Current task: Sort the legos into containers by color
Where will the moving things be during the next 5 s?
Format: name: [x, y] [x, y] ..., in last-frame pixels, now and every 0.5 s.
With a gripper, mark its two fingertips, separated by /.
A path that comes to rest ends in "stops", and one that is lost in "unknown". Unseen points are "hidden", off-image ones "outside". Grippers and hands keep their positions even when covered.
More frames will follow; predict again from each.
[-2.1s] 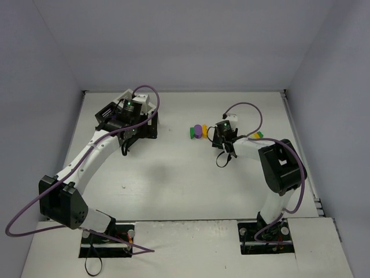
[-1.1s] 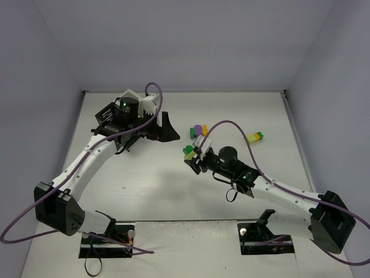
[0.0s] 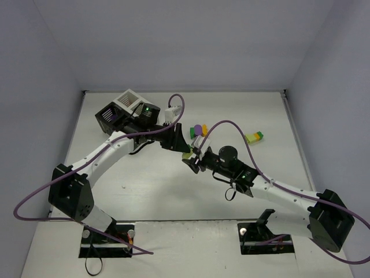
green lego brick: [186, 149] [186, 149] [151, 130] [119, 124] [119, 125] [125, 132] hidden hidden hidden hidden hidden
lime lego brick: [187, 154] [187, 154] [192, 157] [193, 157] [193, 158] [193, 158] [192, 159] [192, 159] [190, 158] [179, 149] [157, 127]
robot's left gripper: [185, 150]/[190, 151] [184, 149]/[188, 150] [149, 130]/[154, 129] [116, 125]/[123, 123] [115, 122]/[122, 119] [121, 123]/[135, 119] [167, 145]/[183, 147] [180, 151]/[195, 154] [192, 158]/[196, 159] [174, 139]/[180, 140] [140, 101]/[146, 100]
robot's right gripper: [183, 158]/[189, 148] [184, 158]/[189, 149] [189, 161]/[195, 152] [189, 162]/[194, 153] [188, 163]/[194, 153] [188, 162]/[194, 153] [187, 164]/[192, 154] [187, 165]/[192, 155] [188, 166]/[193, 155] [189, 162]/[200, 147] [192, 158]/[206, 145]

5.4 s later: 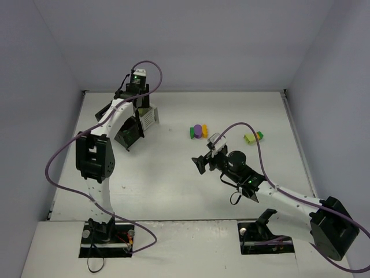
green lego brick: [192, 133] [192, 133] [192, 133] [192, 133] [192, 134] [191, 144] [191, 145] [191, 145] [191, 145] [190, 147] [186, 149]
purple rounded lego brick: [198, 131] [198, 131] [198, 131] [198, 131] [198, 132] [197, 143] [197, 144] [197, 144] [197, 144] hidden hidden
orange lego brick: [205, 131] [205, 131] [205, 131] [205, 131] [205, 133] [204, 144] [203, 145] [203, 145] [203, 145] [204, 147] hidden
robot's left gripper: [135, 104]/[145, 104] [130, 101]/[148, 100] [119, 121]/[140, 120] [120, 132]/[141, 132] [120, 132]/[141, 132] [121, 132]/[142, 132] [121, 132]/[142, 132] [121, 132]/[142, 132] [122, 133]/[142, 133] [123, 133]/[143, 133] [136, 134]/[155, 135]
robot's right gripper: [193, 157]/[207, 144] [197, 152]/[211, 142] [200, 128]/[214, 120] [200, 119]/[203, 118] [200, 124]/[202, 123] [201, 136]/[203, 135] [196, 135]/[209, 124] [196, 147]/[201, 131] [196, 155]/[199, 140] [194, 152]/[196, 141] [189, 156]/[192, 145]

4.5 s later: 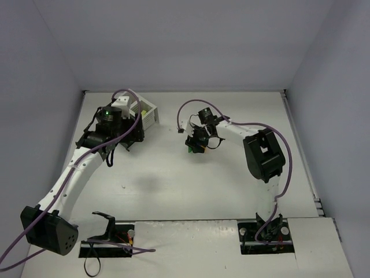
green lego brick: [190, 147] [186, 149] [178, 150] [175, 151] [176, 152] [177, 152] [178, 152] [171, 150] [140, 126] [125, 123] [127, 129]
purple rounded lego brick: hidden hidden [182, 149] [182, 149] [183, 149] [186, 151] [187, 151] [191, 152] [194, 153] stops
robot's left gripper: [122, 133]/[143, 133] [135, 133]/[153, 134] [158, 140]/[174, 143] [164, 145]/[179, 147] [173, 147]/[178, 147] [173, 147]/[182, 148] [179, 149]/[183, 149] [174, 147]/[178, 147] [133, 118]/[140, 118] [120, 118]/[127, 117] [116, 119]/[131, 116]
robot's right gripper: [194, 151]/[196, 141] [191, 157]/[194, 146] [178, 156]/[182, 143] [177, 155]/[181, 141] [178, 156]/[182, 143] [180, 156]/[184, 143] [181, 157]/[185, 143] [188, 157]/[192, 144] [190, 157]/[195, 145] stops

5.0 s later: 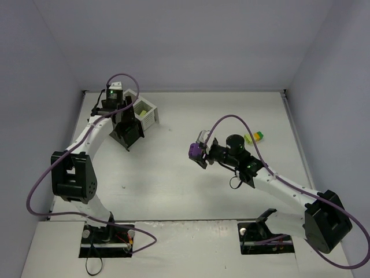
purple rounded lego brick: [195, 151] [193, 151] [189, 150] [189, 147] [189, 148] [186, 150] [183, 150] [182, 149] [182, 150] [181, 149] [177, 147]
orange lego brick: hidden hidden [197, 150] [195, 148] [195, 149] [192, 151] [189, 153] [188, 153] [188, 153] [188, 152] [186, 149]
robot's left gripper: [116, 119]/[131, 116] [143, 125]/[160, 125] [163, 138]/[177, 138] [178, 147]/[192, 150] [185, 148]/[190, 149] [179, 148]/[185, 150] [179, 149]/[185, 151] [179, 148]/[185, 150] [179, 149]/[185, 150] [178, 149]/[184, 150] [171, 145]/[176, 146]
robot's right gripper: [190, 156]/[196, 143] [188, 155]/[194, 142] [183, 155]/[189, 141] [182, 154]/[187, 141] [182, 154]/[187, 140] [182, 161]/[190, 139] [182, 161]/[190, 140] [182, 159]/[189, 143] [182, 159]/[189, 140] [183, 158]/[188, 144] [182, 155]/[188, 142]

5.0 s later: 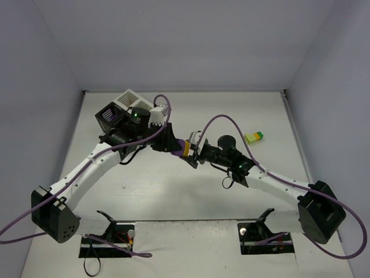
purple rounded lego brick: [178, 147] [146, 128] [114, 114] [112, 115] [111, 116] [110, 118] [110, 118] [110, 118] [110, 118] [110, 118] hidden
orange lego brick: [186, 149] [189, 151] [190, 152] [190, 153] [190, 153] [190, 154] [191, 155] [191, 155] [185, 149] [179, 142] hidden
robot's left gripper: [174, 146]/[179, 147] [153, 137]/[159, 137] [110, 108]/[117, 106] [101, 109]/[107, 107] [101, 111]/[114, 108] [136, 109]/[153, 108] [177, 141]/[192, 144] [183, 148]/[198, 153] [191, 152]/[196, 153] [181, 140]/[187, 142] [137, 102]/[144, 102]
robot's right gripper: [181, 155]/[186, 141] [185, 159]/[191, 146] [186, 159]/[192, 147] [186, 160]/[192, 147] [186, 160]/[192, 147] [186, 160]/[191, 147] [186, 160]/[192, 147] [187, 160]/[192, 147] [187, 160]/[192, 147] [186, 163]/[196, 143] [194, 152]/[208, 136]

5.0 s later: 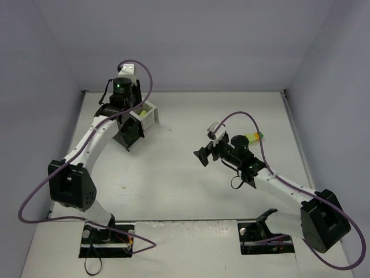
lime lego brick: [249, 139] [249, 139] [249, 139] hidden [249, 139] [249, 139] [249, 139] [249, 139] [237, 147] [230, 149] hidden
green and orange lego stack: [258, 136] [258, 136] [258, 136] [258, 136] hidden hidden hidden hidden hidden hidden [210, 139]
robot's left gripper: [133, 97]/[140, 96] [123, 88]/[129, 87] [120, 91]/[131, 90] [120, 90]/[134, 86] [133, 106]/[148, 105] [134, 125]/[149, 125] [134, 125]/[149, 125] [137, 126]/[152, 126] [137, 126]/[152, 127] [141, 127]/[155, 128] [147, 129]/[160, 130]
robot's right gripper: [194, 152]/[208, 136] [197, 146]/[213, 132] [202, 140]/[221, 129] [225, 132]/[243, 135] [250, 135]/[265, 148] [250, 133]/[262, 147] [247, 132]/[258, 145] [249, 134]/[256, 143] [249, 136]/[254, 140] [232, 140]/[238, 141] [217, 144]/[223, 143]

